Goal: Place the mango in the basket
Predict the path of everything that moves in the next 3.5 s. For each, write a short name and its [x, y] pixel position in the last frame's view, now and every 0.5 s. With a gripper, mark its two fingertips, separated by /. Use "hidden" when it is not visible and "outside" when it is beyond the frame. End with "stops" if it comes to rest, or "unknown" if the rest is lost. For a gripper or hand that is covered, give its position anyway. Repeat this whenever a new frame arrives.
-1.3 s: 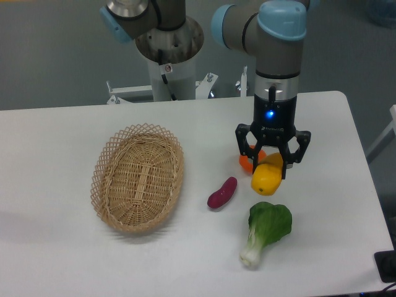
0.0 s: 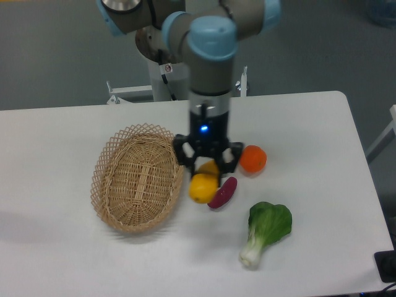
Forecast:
yellow mango: [205, 182] [155, 184] [128, 183] [129, 182] [129, 185] [129, 189] stops
gripper: [218, 184]/[201, 181] [151, 183]/[137, 179] [132, 186]/[119, 182] [131, 185]/[119, 181] [141, 188]/[112, 178] [166, 189]/[134, 182] [223, 177]/[188, 171] [269, 132]/[234, 120]

